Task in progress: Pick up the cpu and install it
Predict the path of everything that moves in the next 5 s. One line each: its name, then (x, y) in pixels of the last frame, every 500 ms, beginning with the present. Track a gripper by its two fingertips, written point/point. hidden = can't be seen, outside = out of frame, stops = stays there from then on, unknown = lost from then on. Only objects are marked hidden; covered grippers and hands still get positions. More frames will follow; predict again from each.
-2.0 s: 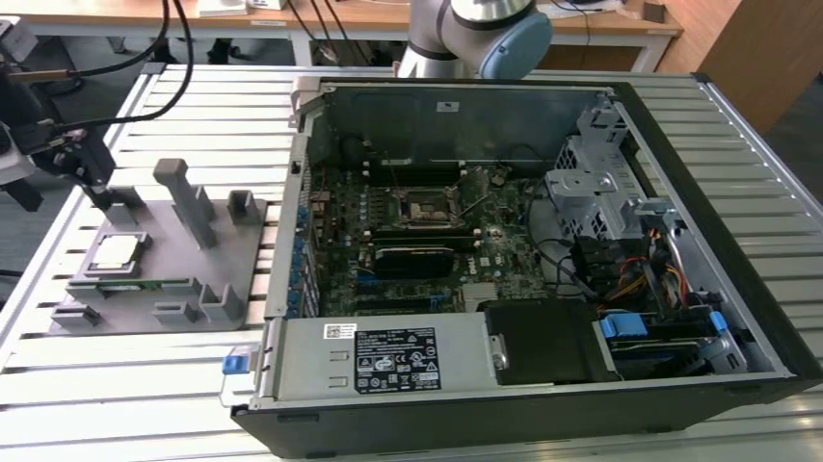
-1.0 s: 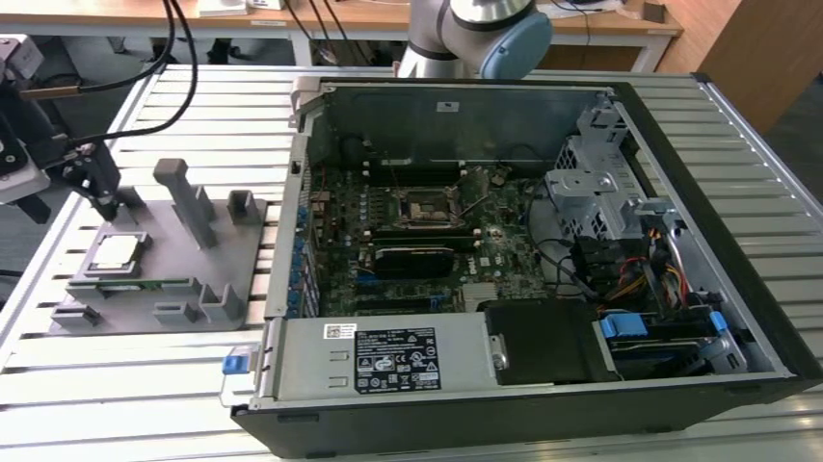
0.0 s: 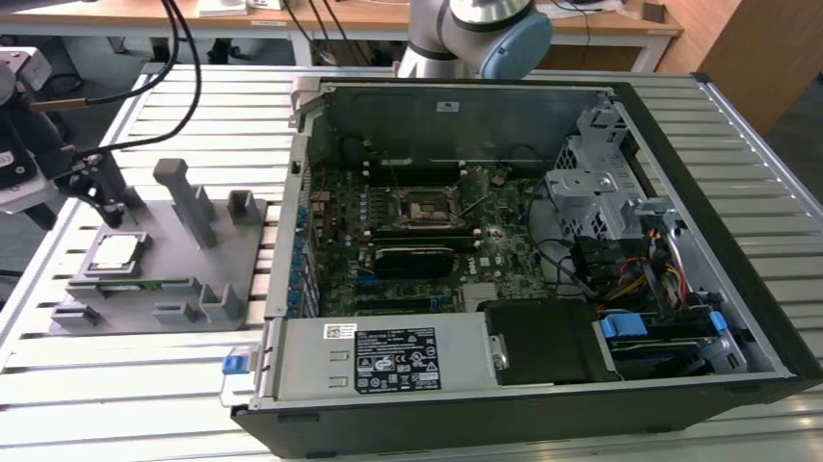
gripper: (120, 247)/(63, 252) (123, 250)/(67, 254) (124, 253)/(67, 258) (126, 255)/(70, 259) (129, 258)/(74, 262) (132, 261)/(78, 266) (135, 263)/(81, 267) (136, 265)/(83, 269) stops

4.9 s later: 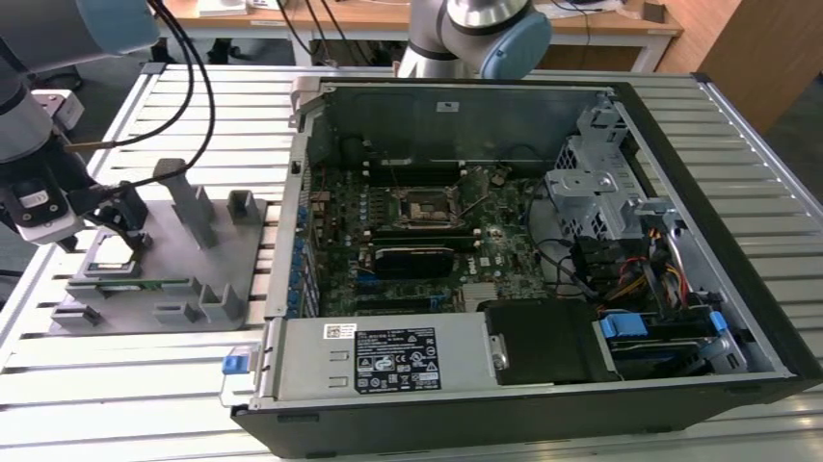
gripper: (141, 268)/(84, 272) (144, 269)/(86, 273) (147, 270)/(90, 273) (148, 271)/(92, 274) (147, 273)/(97, 276) (147, 273)/(97, 276) (145, 274)/(100, 276) stops

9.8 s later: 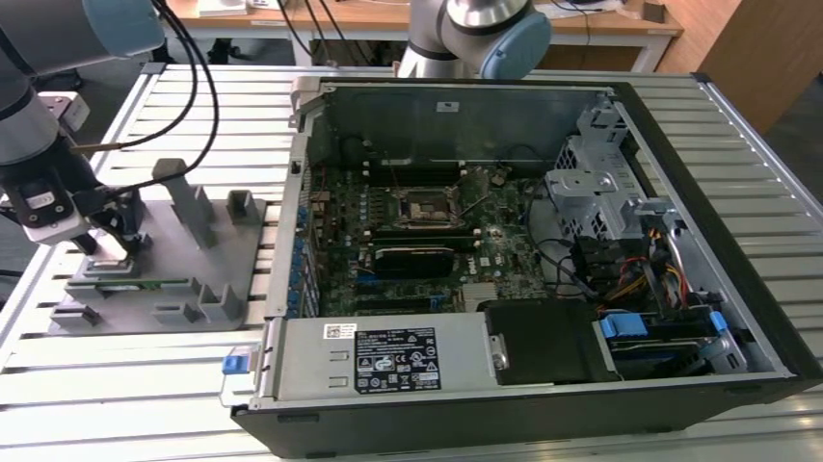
silver square CPU: (109, 246) (105, 242) (101, 238) (97, 234) (94, 232) (91, 230) (87, 226) (81, 220) (72, 210) (59, 198) (44, 182)
gripper: (137, 271)/(102, 274) (134, 268)/(98, 270) (130, 263)/(94, 265) (127, 260)/(91, 262) (124, 256)/(87, 258) (122, 254)/(84, 256) (120, 251)/(82, 254) (115, 246)/(76, 249) (106, 236)/(66, 238) (95, 223)/(53, 226) (84, 210)/(40, 212)

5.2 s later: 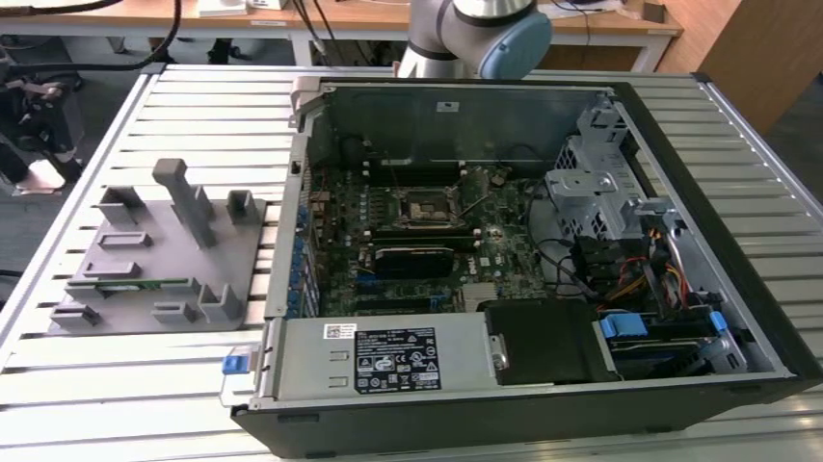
silver square CPU: (39, 176) (27, 161) (20, 151) (26, 150) (37, 149) (51, 149) (68, 149) (85, 149) (105, 149) (126, 149) (148, 149)
gripper: (79, 205)/(35, 207) (66, 190)/(21, 192) (61, 181)/(14, 183) (67, 179)/(19, 181) (77, 179)/(30, 181) (91, 178)/(44, 180) (106, 177)/(59, 179) (122, 177)/(76, 179) (140, 176)/(93, 178) (160, 175)/(115, 177) (181, 174)/(136, 176)

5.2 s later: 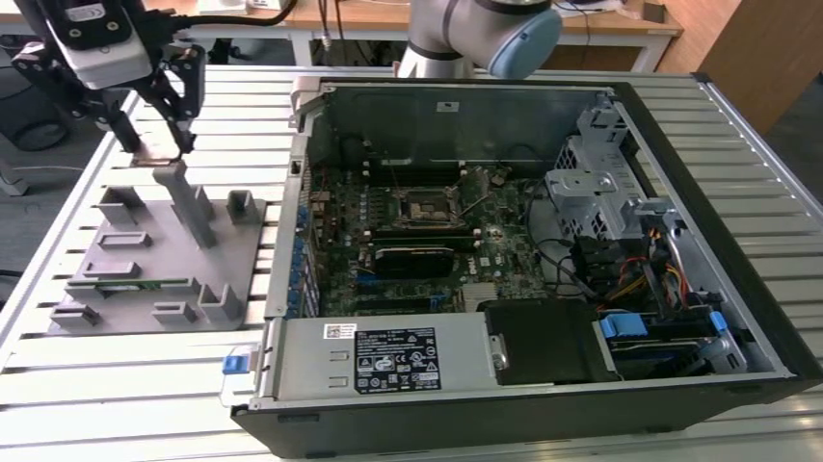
silver square CPU: (157, 149) (178, 148) (199, 148) (220, 148) (242, 148) (263, 148) (284, 148) (303, 147) (320, 146) (334, 146) (346, 146)
gripper: (189, 174)/(144, 176) (210, 173)/(166, 175) (231, 172)/(186, 174) (251, 171)/(207, 173) (271, 170)/(228, 172) (291, 169)/(248, 171) (311, 168)/(268, 170) (330, 167)/(288, 169) (346, 167)/(303, 168) (360, 166)/(318, 168) (372, 165)/(330, 167)

